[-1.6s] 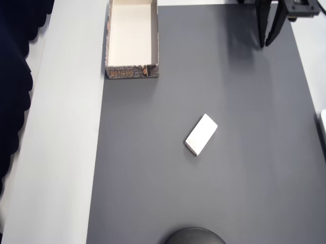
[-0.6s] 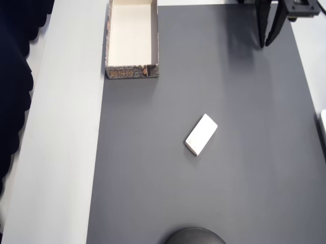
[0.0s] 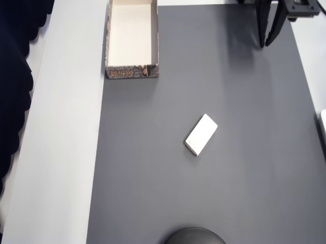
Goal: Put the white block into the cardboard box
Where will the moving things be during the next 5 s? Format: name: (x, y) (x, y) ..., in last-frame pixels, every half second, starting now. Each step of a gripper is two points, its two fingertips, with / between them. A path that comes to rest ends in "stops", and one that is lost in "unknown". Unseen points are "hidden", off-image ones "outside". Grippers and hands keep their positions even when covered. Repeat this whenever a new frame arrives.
black robot gripper: (262, 47)/(267, 46) (261, 45)/(266, 44) (260, 43)/(265, 42) (259, 41)/(264, 40) (258, 46)/(263, 45) (237, 65)/(242, 65) (214, 85)/(220, 86) (208, 97)/(213, 98) (201, 108)/(206, 110) (200, 112)/(205, 113) (199, 115)/(204, 117)

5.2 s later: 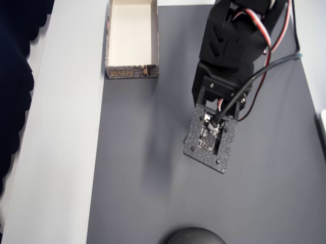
black robot gripper: (198, 117)/(204, 118) (199, 119)/(204, 122) (199, 121)/(203, 124) (196, 122)/(201, 126) (194, 122)/(206, 130) (192, 122)/(217, 138) (192, 123)/(219, 140) (191, 124)/(219, 141) (191, 126)/(218, 143) (191, 128)/(216, 145) (191, 130)/(215, 146)

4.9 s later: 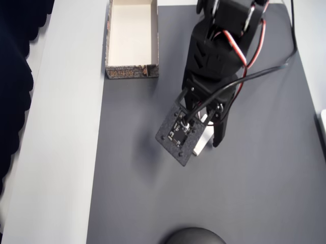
white block: (201, 135) (201, 135) (201, 135) (200, 134) (199, 134) (201, 130) (204, 124) (200, 77) (181, 44) (155, 13) (140, 6)
black robot gripper: (191, 130)/(215, 146) (191, 131)/(214, 146) (191, 131)/(212, 146) (191, 132)/(210, 145) (191, 132)/(207, 144) (193, 129)/(208, 139) (196, 123)/(212, 132) (191, 77)/(207, 87) (173, 40)/(188, 53) (148, 10)/(162, 20) (133, 3)/(147, 12)

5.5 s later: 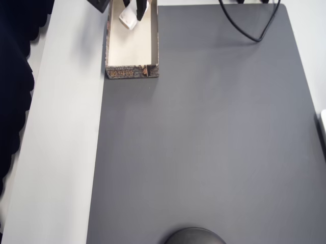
white block: (133, 13) (134, 14) (134, 18) (132, 29) (132, 37) (130, 37) (131, 40) stops
black robot gripper: (126, 7)/(140, 20) (126, 10)/(141, 18) (126, 16)/(142, 17) (123, 29)/(140, 29) (124, 37)/(140, 37) (122, 37)/(140, 38) (120, 38)/(148, 40) (118, 33)/(152, 37) (123, 16)/(158, 23) (149, 1)/(183, 11) (216, 9)/(238, 17)

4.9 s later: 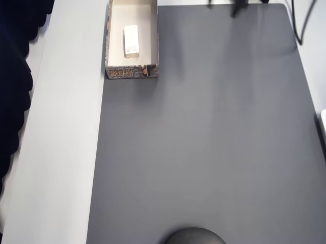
black robot gripper: (210, 7)/(233, 17) (257, 20)/(266, 20) (283, 22)/(290, 21) (277, 28)/(283, 26) (266, 35)/(271, 33) (265, 45)/(270, 43) (267, 50)/(272, 48) (263, 48)/(268, 46) stops

